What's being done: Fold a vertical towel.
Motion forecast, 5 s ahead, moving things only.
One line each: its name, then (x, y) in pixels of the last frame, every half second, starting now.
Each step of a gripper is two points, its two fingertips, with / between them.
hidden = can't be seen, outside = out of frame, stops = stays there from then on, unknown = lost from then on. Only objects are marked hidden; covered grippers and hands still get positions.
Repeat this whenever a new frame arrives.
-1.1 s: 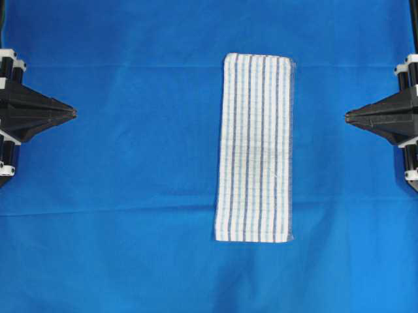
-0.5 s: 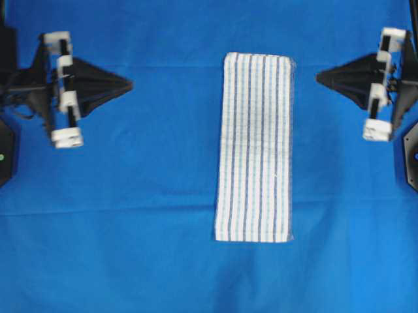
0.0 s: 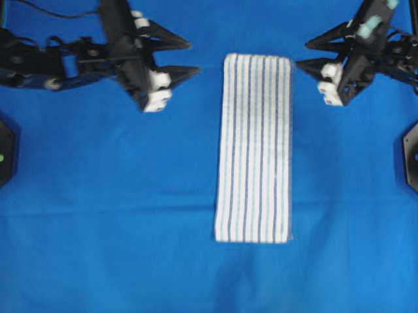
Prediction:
blue-striped white towel: (256, 149) (256, 147) (257, 146) (258, 141) (259, 125) (260, 119) (259, 142) (259, 151) (258, 160) (258, 166) (258, 167)
robot's left gripper: (189, 42)/(199, 72) (216, 42)/(230, 72) (227, 52)/(234, 67) (231, 57)/(233, 61) (227, 35)/(229, 39) (231, 35)/(233, 39) (226, 90)/(227, 95) (223, 156)/(223, 161) (221, 189)/(221, 194) (227, 185)/(224, 201) (216, 193)/(209, 223)
robot's right gripper: (292, 70)/(310, 39) (284, 68)/(304, 41) (288, 67)/(298, 54) (288, 66)/(296, 55) (291, 43)/(300, 32) (293, 35)/(302, 23) (294, 91)/(300, 77) (292, 162)/(294, 147) (287, 191)/(289, 177) (289, 197)/(291, 173) (292, 214)/(292, 179)

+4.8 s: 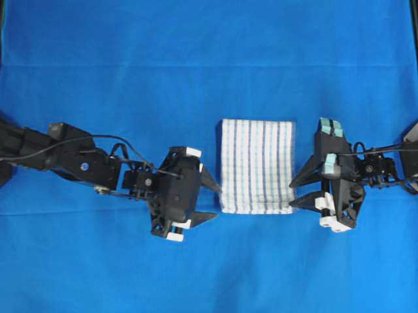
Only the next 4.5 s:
robot's left gripper: (223, 188)/(217, 217) (193, 183)/(185, 215) (132, 139)/(125, 175) (58, 120)/(52, 155) (57, 114)/(55, 145) stops
robot's right gripper: (292, 213)/(293, 180) (297, 200)/(294, 161) (339, 148)/(337, 103) (371, 137)/(371, 95) (366, 138)/(368, 99) stops

